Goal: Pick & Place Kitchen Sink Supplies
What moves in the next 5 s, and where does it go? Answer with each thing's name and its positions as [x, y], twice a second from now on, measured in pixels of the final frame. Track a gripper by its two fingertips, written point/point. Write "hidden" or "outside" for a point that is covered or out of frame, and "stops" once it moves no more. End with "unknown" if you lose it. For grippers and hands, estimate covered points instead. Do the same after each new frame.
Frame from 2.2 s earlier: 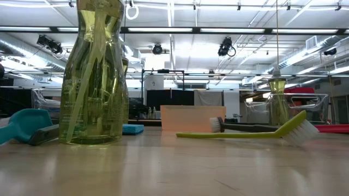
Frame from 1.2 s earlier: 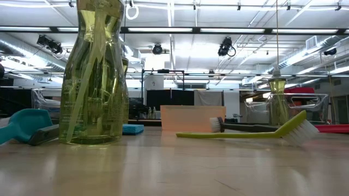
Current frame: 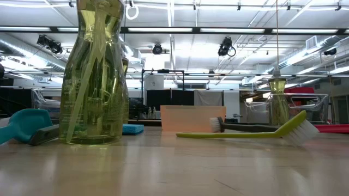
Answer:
yellow dish soap bottle: hidden hidden [347, 68] [322, 48] [300, 42] [289, 42] [280, 42] [286, 44] [289, 45] [286, 47] [280, 53]
robot's right gripper: outside outside outside outside outside/[316, 5] outside/[294, 1] [285, 6]/[289, 9] [286, 12]/[290, 13] [288, 13]/[292, 14] [280, 17]/[284, 17] [276, 20]/[281, 20]

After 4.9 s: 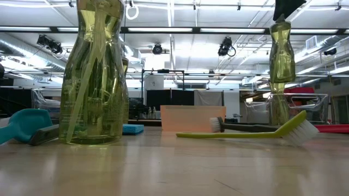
yellow dish soap bottle: [282, 50] [273, 65] [264, 80] [261, 88] [259, 95] [259, 98] stops
robot's left gripper: outside outside outside outside outside outside outside outside outside outside [130, 8]/[131, 6]
robot's right gripper: [276, 20]/[281, 20] [269, 34]/[274, 34] [258, 54]/[263, 54] [257, 64]/[262, 64] [256, 70]/[262, 71] [250, 67]/[260, 67] [251, 61]/[261, 60] [243, 41]/[251, 45] [237, 23]/[239, 31] [237, 16]/[239, 25] [238, 15]/[240, 24]

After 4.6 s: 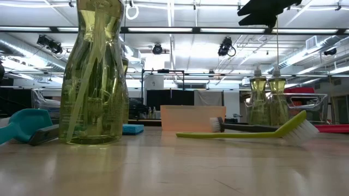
yellow dish soap bottle: [117, 90] [117, 90] [117, 90] [117, 90] [117, 90] [117, 90] [117, 90] [120, 84] [127, 71] [139, 52] [160, 41]
robot's left gripper: outside [125, 15]/[127, 11] [109, 31]/[116, 20] [101, 37]/[110, 31] [105, 49]/[114, 45] [113, 49]/[124, 45] [117, 53]/[125, 50] [120, 52]/[124, 50] [126, 37]/[130, 34] [135, 17]/[138, 13] [154, 5]/outside
robot's right gripper: [238, 15]/[239, 24] [238, 16]/[239, 24] [237, 17]/[239, 26] [237, 18]/[239, 26] [237, 18]/[239, 26] [237, 18]/[239, 26] [237, 18]/[239, 26] [237, 18]/[239, 26] [237, 18]/[239, 26] [235, 14]/[238, 23] [233, 7]/[236, 17]

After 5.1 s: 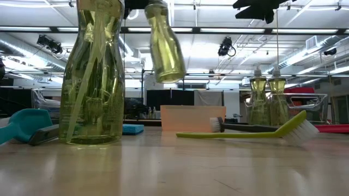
yellow dish soap bottle: [165, 39] [177, 52] [189, 66] [190, 76] [189, 83] stops
robot's left gripper: [160, 3]/outside [182, 9]/[185, 1] [191, 23]/[194, 17] [193, 33]/[195, 28] [193, 40]/[198, 32] [190, 38]/[196, 26] [178, 11]/outside [170, 6]/outside [170, 6]/outside [168, 8]/outside [168, 9]/outside
robot's right gripper: [233, 7]/[236, 17] [233, 8]/[236, 17] [233, 8]/[236, 17] [233, 8]/[236, 17] [233, 8]/[236, 17] outside/[233, 9] [227, 4]/[225, 16] [209, 22]/[207, 36] [191, 29]/[189, 42] [184, 32]/[183, 44] [184, 36]/[183, 40]

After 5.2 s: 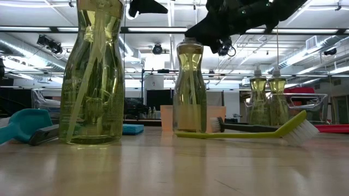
yellow dish soap bottle: [190, 82] [209, 48] [231, 50] [251, 54] [270, 58] [288, 64] [291, 77] [294, 89] [295, 95] stops
robot's right gripper: [185, 34]/[185, 38] [211, 4]/[212, 9] [229, 12]/[231, 15] [243, 18]/[245, 19] [260, 28]/[263, 29] [278, 33]/[282, 33] [284, 46]/[289, 46] [286, 57]/[291, 57] [287, 66]/[294, 66] [282, 67]/[299, 66] [275, 42]/[290, 40]

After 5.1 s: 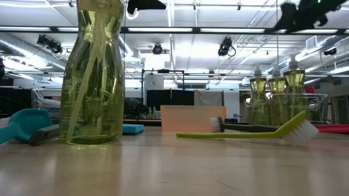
yellow dish soap bottle: [94, 65] [94, 65] [94, 65] [94, 65] [94, 65] [96, 64] [123, 45] [169, 28] [200, 49] [203, 61] [206, 72]
robot's left gripper: [166, 4]/outside outside outside outside [117, 0]/outside outside outside outside [198, 2]/outside [213, 24]/[214, 19] [214, 30]/[216, 25]
robot's right gripper: [271, 32]/[283, 33] outside/[268, 10] [261, 3]/[262, 13] [258, 6]/[259, 15] [256, 8]/[257, 17] stops

